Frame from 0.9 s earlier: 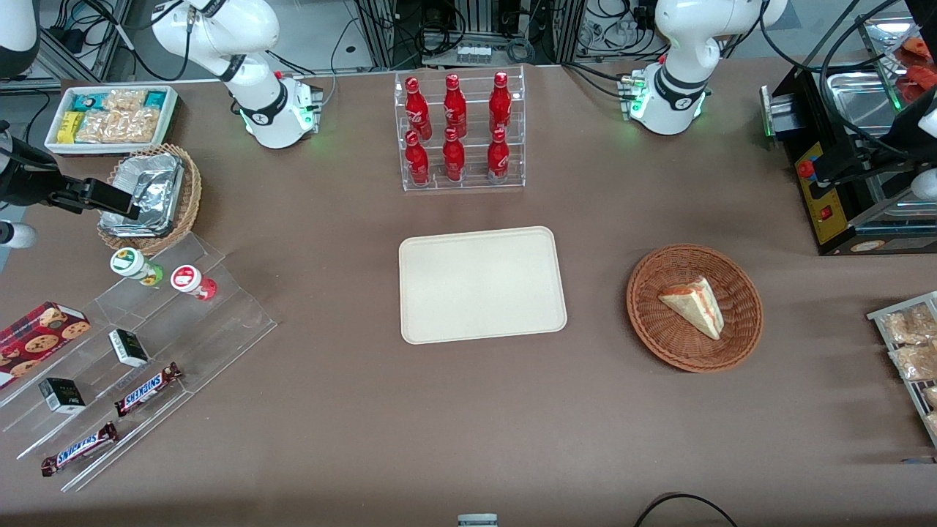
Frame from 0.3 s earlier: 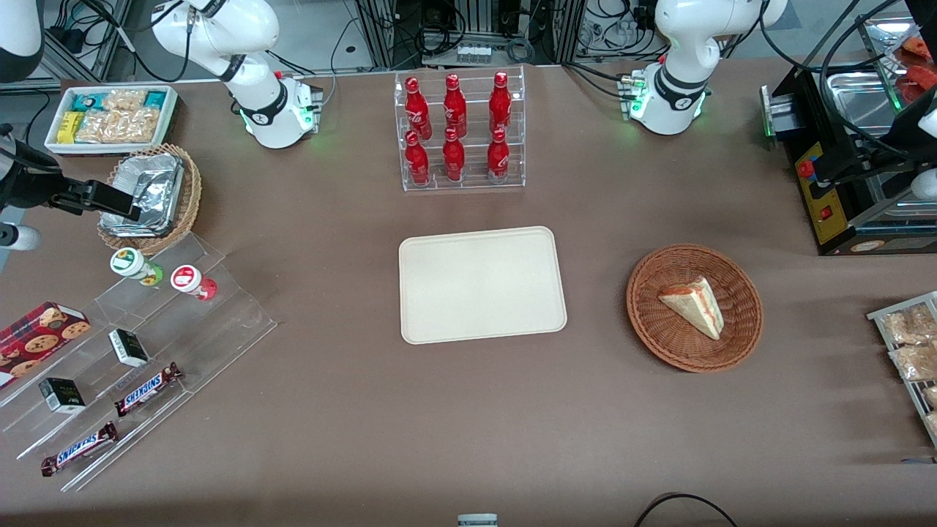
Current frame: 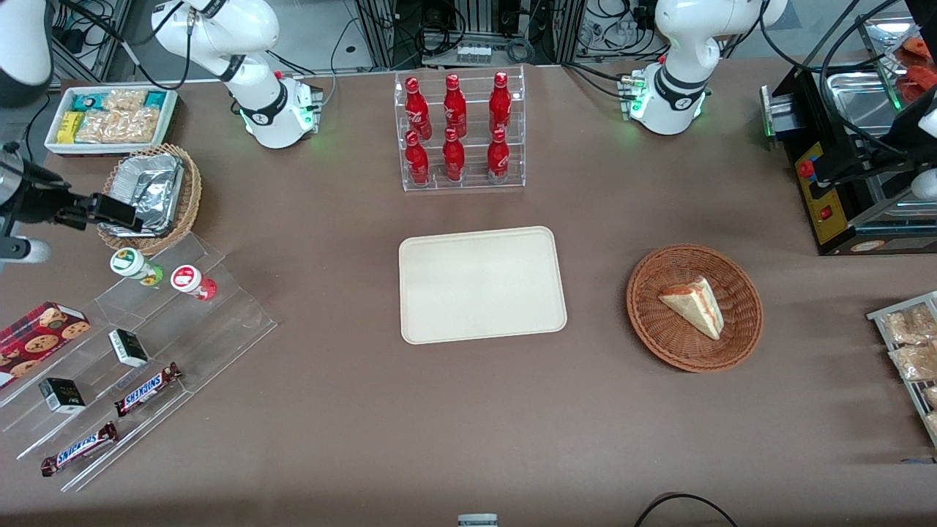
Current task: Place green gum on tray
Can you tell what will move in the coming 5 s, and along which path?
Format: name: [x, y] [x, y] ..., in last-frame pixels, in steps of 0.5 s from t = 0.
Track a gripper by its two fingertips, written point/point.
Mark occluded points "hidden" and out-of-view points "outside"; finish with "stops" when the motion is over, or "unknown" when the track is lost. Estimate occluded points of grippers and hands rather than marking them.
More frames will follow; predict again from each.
green gum bottle: [136, 266] [136, 266] [136, 266] [136, 266] [136, 266] [136, 266] [136, 266] [131, 268] [163, 259] [257, 263] hidden
gripper: [87, 225]/[138, 227] [75, 263]/[123, 252] [94, 279]/[139, 258] [98, 278]/[141, 256] [100, 275]/[142, 254] [106, 275]/[147, 254] [117, 273]/[143, 260] [115, 274]/[140, 260] [128, 265]/[157, 250] [238, 258]/[269, 247] [365, 276]/[394, 269]

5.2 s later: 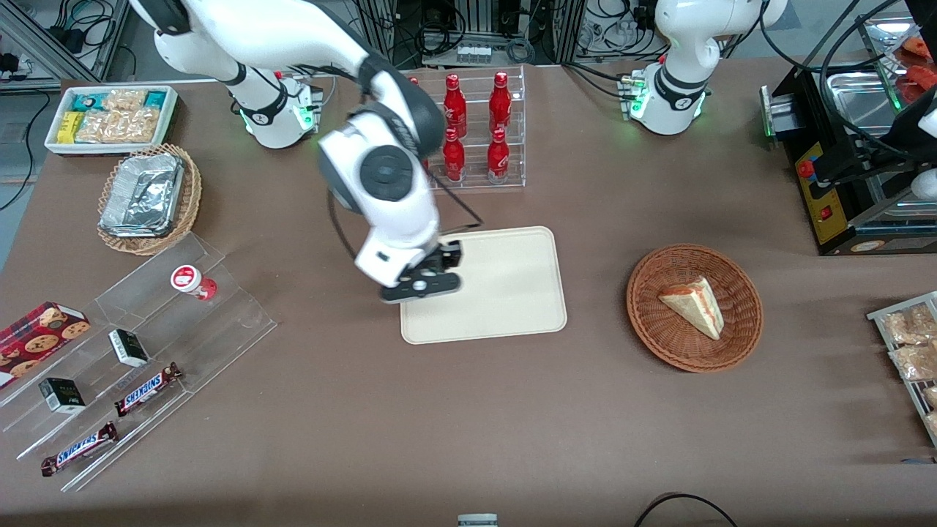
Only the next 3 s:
gripper: [416, 277]/[444, 272] [455, 279]/[480, 275] [461, 284]/[486, 280] [468, 282]/[492, 279] [460, 285]/[497, 280] [419, 292]/[462, 289] [287, 268]/[335, 260]

